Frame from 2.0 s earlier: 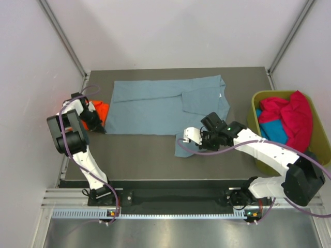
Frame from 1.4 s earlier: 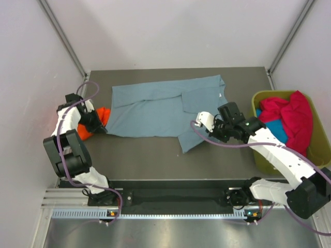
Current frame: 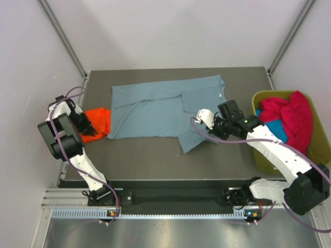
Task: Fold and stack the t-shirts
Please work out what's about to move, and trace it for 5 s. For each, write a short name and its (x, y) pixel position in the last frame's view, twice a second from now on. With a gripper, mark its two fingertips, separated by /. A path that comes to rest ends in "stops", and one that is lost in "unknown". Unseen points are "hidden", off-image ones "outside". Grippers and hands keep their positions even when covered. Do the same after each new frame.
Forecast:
grey-blue t-shirt: (171, 110) (171, 110) (171, 110) (171, 110) (171, 110) (171, 110) (171, 110) (171, 110) (171, 110) (171, 104) (170, 102)
folded orange t-shirt: (91, 125) (86, 120) stops
robot's left gripper: (95, 135)/(97, 133) (89, 127)/(91, 126) (92, 125)/(93, 124) (99, 128)/(101, 127) (104, 136)/(107, 133) (106, 134)/(110, 132) (106, 136)/(110, 134) (108, 136)/(111, 134) (109, 136)/(109, 136) (104, 122)/(104, 122) (106, 106)/(106, 106)
robot's right gripper: (216, 133)/(216, 133) (218, 133)/(218, 133) (219, 133)/(219, 133) (219, 131)/(219, 131) (220, 130)/(220, 130) (221, 129)/(221, 129) (222, 129)/(222, 129) (222, 128)/(222, 128) (223, 128)/(223, 128) (229, 112)/(229, 112) (227, 99)/(227, 99)

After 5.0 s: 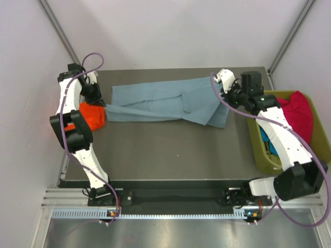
robot's left gripper: (106, 106)/(106, 106) (109, 98)/(109, 98) (113, 95)/(113, 95) (110, 94)/(110, 94) (109, 96)/(109, 96) (107, 88)/(113, 87) (122, 109)/(128, 107) (122, 113)/(128, 111) (122, 115)/(128, 113) (122, 116)/(128, 114) (125, 118)/(131, 117)
robot's right gripper: (227, 99)/(227, 99) (222, 82)/(222, 82) (216, 74)/(216, 73) (214, 72)/(215, 71) (213, 74)/(213, 74) (211, 74)/(218, 70) (198, 85)/(204, 83) (194, 96)/(198, 96) (193, 95)/(196, 95) (192, 82)/(194, 81) (184, 88)/(188, 87)

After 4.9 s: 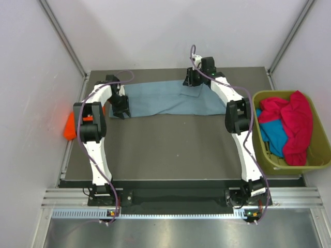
robot's left gripper: (125, 118)/(130, 117) (125, 118)/(131, 117) (125, 118)/(131, 117) (125, 117)/(131, 116) (125, 117)/(131, 116) (125, 118)/(131, 116) (127, 118)/(133, 117) (124, 118)/(131, 117) (115, 112)/(123, 110) (111, 113)/(119, 111) (113, 115)/(119, 114)
robot's right gripper: (184, 84)/(187, 84) (198, 92)/(202, 92) (197, 93)/(200, 93) (196, 96)/(198, 96) (195, 93)/(195, 93) (190, 84)/(190, 84) (178, 84)/(184, 83) (200, 80)/(208, 79) (213, 103)/(221, 103) (218, 108)/(227, 108) (222, 109)/(225, 109)

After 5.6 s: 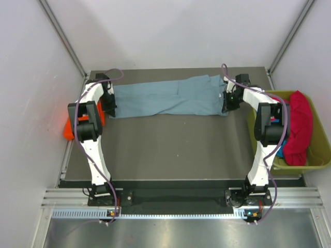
grey-blue t-shirt: (171, 97) (171, 97) (172, 98) (173, 98) (173, 98) (173, 98) (173, 98) (173, 97) (174, 100) (174, 104) (173, 107)
robot's left gripper: (115, 116)/(115, 116) (115, 117)/(115, 117) (113, 117)/(113, 117) (111, 117)/(111, 117) (109, 113)/(110, 113) (105, 97)/(109, 96) (113, 118)/(117, 117) (114, 118)/(118, 118) (116, 126)/(116, 126) (123, 138)/(123, 138) (130, 142)/(130, 142)
robot's right gripper: (223, 112)/(223, 112) (224, 111)/(225, 111) (226, 111)/(226, 111) (229, 111)/(230, 111) (229, 111)/(232, 110) (228, 96)/(234, 95) (216, 99)/(222, 99) (211, 96)/(216, 96) (212, 94)/(212, 94) (211, 92)/(211, 92) (208, 88)/(208, 88)

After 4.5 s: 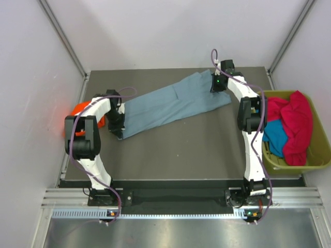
grey-blue t-shirt: (174, 104) (173, 107) (172, 108) (171, 110) (171, 114) (178, 117) (182, 119) stops
robot's left gripper: (123, 138)/(123, 138) (130, 142)/(130, 142) (141, 147)/(141, 147) (151, 151)/(151, 151) (160, 161)/(160, 161) (183, 164)/(183, 164) (195, 166)/(195, 166) (196, 164)/(200, 169) (188, 144)/(195, 156) (158, 129)/(166, 132) (170, 149)/(173, 148)
robot's right gripper: (211, 92)/(211, 92) (208, 89)/(208, 89) (205, 84)/(205, 84) (200, 83)/(200, 83) (196, 81)/(196, 81) (195, 80)/(195, 80) (194, 75)/(194, 75) (194, 71)/(201, 71) (216, 61)/(227, 63) (206, 138)/(214, 141) (202, 145)/(209, 147)

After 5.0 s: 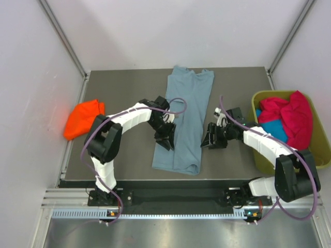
grey-blue t-shirt: (183, 120) (183, 120) (183, 120) (183, 120) (183, 120) (183, 120) (183, 120) (183, 120) (185, 120) (189, 119) (189, 108)
robot's left gripper: (170, 150)/(174, 150) (176, 159)/(183, 158) (175, 168)/(179, 167) (177, 168)/(177, 168) (167, 161)/(169, 161) (155, 158)/(164, 156) (154, 160)/(162, 158) (155, 164)/(162, 162) (159, 164)/(159, 164) (174, 167)/(174, 167) (177, 143)/(177, 143)
robot's right gripper: (201, 146)/(208, 147) (199, 152)/(206, 153) (201, 148)/(208, 149) (201, 148)/(208, 149) (201, 148)/(208, 149) (202, 161)/(209, 164) (192, 164)/(198, 167) (187, 168)/(192, 170) (191, 170)/(192, 170) (204, 171)/(204, 171) (204, 138)/(204, 138)

